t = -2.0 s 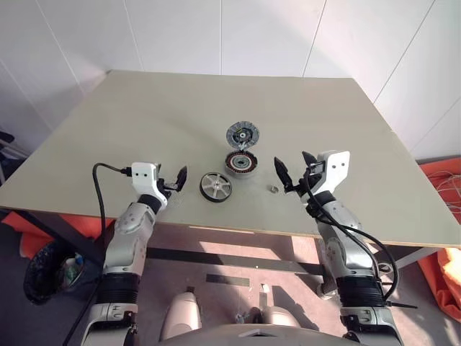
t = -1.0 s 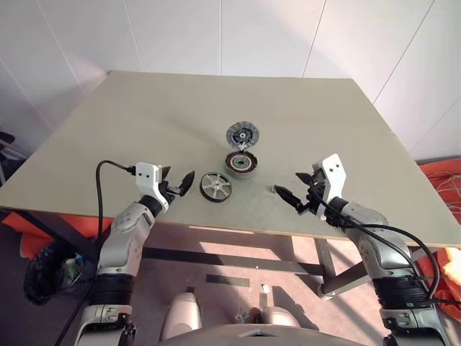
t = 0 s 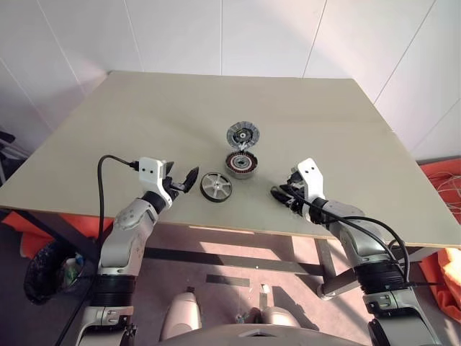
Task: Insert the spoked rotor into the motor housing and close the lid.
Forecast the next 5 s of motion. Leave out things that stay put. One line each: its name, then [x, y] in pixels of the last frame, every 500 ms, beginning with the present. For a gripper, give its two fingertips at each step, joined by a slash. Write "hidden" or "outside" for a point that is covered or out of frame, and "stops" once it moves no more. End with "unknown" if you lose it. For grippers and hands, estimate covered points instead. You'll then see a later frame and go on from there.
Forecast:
small metal gear: [274, 190] [263, 181] [249, 170] [241, 163] [241, 161] [240, 161] [240, 161] [241, 161] [241, 161] hidden hidden
right gripper: [271, 191]/[279, 186] [261, 182]/[265, 178] [247, 171]/[251, 168] [239, 164]/[243, 161] [239, 163]/[243, 159] [238, 162]/[242, 159] [236, 162]/[243, 157] [234, 162]/[243, 154] [232, 161]/[244, 151] [234, 154]/[238, 151] [233, 156]/[237, 153]

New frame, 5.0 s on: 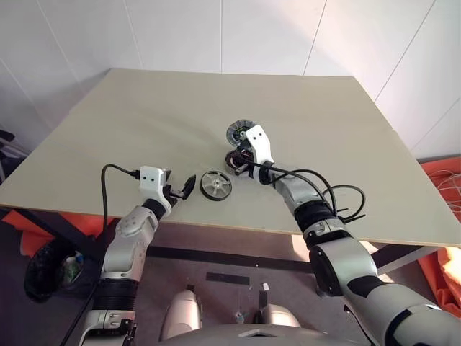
left gripper: [195, 174]/[171, 170] [195, 174]/[171, 170] [195, 174]/[171, 169] [195, 174]/[171, 169] [194, 174]/[170, 170] [194, 174]/[169, 170] [194, 174]/[170, 170] [193, 173]/[169, 169] [194, 172]/[170, 168] [196, 176]/[174, 174] [207, 181]/[199, 181]
right gripper: [233, 156]/[237, 153] [239, 159]/[243, 156] [241, 159]/[245, 155] [236, 153]/[240, 149] [235, 155]/[239, 151] [237, 151]/[241, 148] [237, 146]/[241, 143] [237, 154]/[241, 150] [243, 152]/[247, 148] [267, 143]/[271, 141] [271, 143]/[275, 141]

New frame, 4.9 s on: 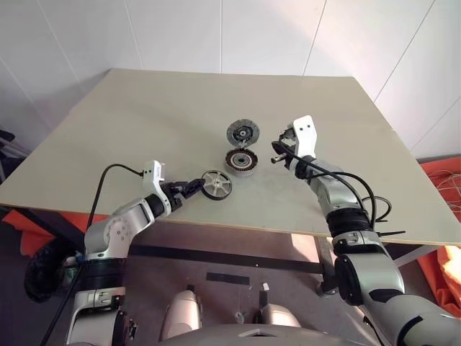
spoked rotor: [216, 185] [218, 185] [220, 185] [221, 186] [222, 187] [223, 185] [224, 161] [242, 159] [249, 158] stops
round motor housing: [241, 163] [243, 163] [245, 164] [247, 164] [248, 165] stops
round motor lid with circuit board: [243, 133] [245, 133] [247, 135] [249, 135] [250, 135] stops
left gripper: [205, 181]/[197, 181] [215, 182]/[208, 180] [214, 183]/[208, 181] [219, 185]/[214, 183] [222, 187]/[217, 185] [224, 187]/[219, 186] [225, 163]/[221, 165] [243, 159]/[239, 163] [249, 158]/[246, 161] [248, 155]/[245, 159] [251, 159]/[247, 162]
right gripper: [272, 143]/[275, 141] [271, 143]/[274, 141] [272, 144]/[275, 141] [272, 148]/[275, 145] [277, 172]/[279, 169] [271, 177]/[273, 175] [270, 179]/[272, 177] stops

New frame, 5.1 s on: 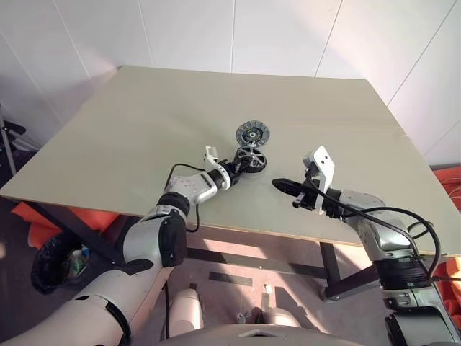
left gripper: [251, 160]/[248, 163] [251, 158]/[247, 161] [256, 153]/[251, 154] [230, 153]/[224, 155] [218, 157]/[211, 158] [216, 162]/[206, 162] [214, 165]/[202, 164] stops
right gripper: [272, 182]/[274, 180] [272, 182]/[274, 180] [272, 180]/[274, 178] [272, 180]/[274, 177] [264, 172]/[267, 169] [254, 163]/[257, 161] [247, 156]/[251, 153] [250, 152]/[254, 149] [250, 148]/[254, 145] [249, 158]/[252, 151] [248, 169]/[251, 155]

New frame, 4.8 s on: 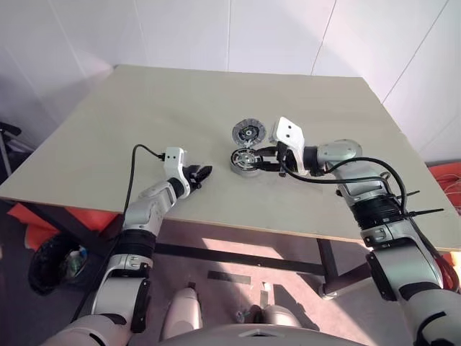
spoked rotor: [246, 159] [247, 159] [247, 159] [247, 159] [244, 158] [241, 158] [240, 158] [239, 159] [237, 168] [234, 178] [235, 180]
round motor housing: [246, 162] [247, 162] [247, 162] [247, 162] [244, 161] [241, 161] [240, 161] [239, 162] [237, 171] [234, 181] [235, 183]
round motor lid with circuit board: [249, 133] [251, 133] [250, 132] [250, 132] [247, 132] [244, 131] [243, 130] [241, 132] [238, 144] [234, 151] [235, 152]
left gripper: [212, 166]/[200, 165] [212, 164]/[200, 164] [212, 165]/[201, 165] [212, 166]/[201, 165] [216, 168]/[206, 167] [218, 171]/[208, 171] stops
right gripper: [251, 165]/[254, 153] [242, 174]/[246, 159] [246, 179]/[250, 158] [251, 183]/[254, 158] [248, 184]/[251, 158] [244, 183]/[247, 156] [243, 176]/[245, 151] [243, 170]/[246, 145] [242, 181]/[243, 152] [240, 191]/[240, 161] [242, 189]/[237, 165]

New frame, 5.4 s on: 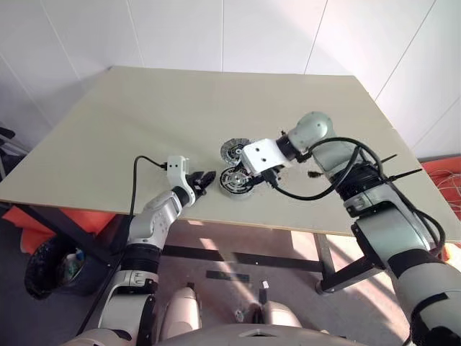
spoked rotor: [236, 180] [236, 180] [236, 180] [236, 178] [240, 174] [245, 172] [249, 170] [257, 157] [262, 150] [251, 159] [239, 168]
round motor housing: [236, 183] [236, 183] [236, 182] [236, 181] [239, 177] [244, 176] [249, 174] [255, 161] [261, 153] [250, 162] [239, 172]
round motor lid with circuit board: [237, 151] [237, 152] [236, 152] [240, 150] [253, 148] [257, 147] [261, 147] [268, 141] [273, 136] [259, 141] [245, 147]
right gripper: [243, 186]/[235, 168] [250, 183]/[239, 165] [252, 183]/[240, 163] [253, 183]/[242, 163] [254, 183]/[244, 161] [257, 181]/[249, 162] [261, 180]/[254, 162] [266, 167]/[260, 151] [271, 160]/[264, 145] [270, 169]/[257, 148] [269, 177]/[250, 152]

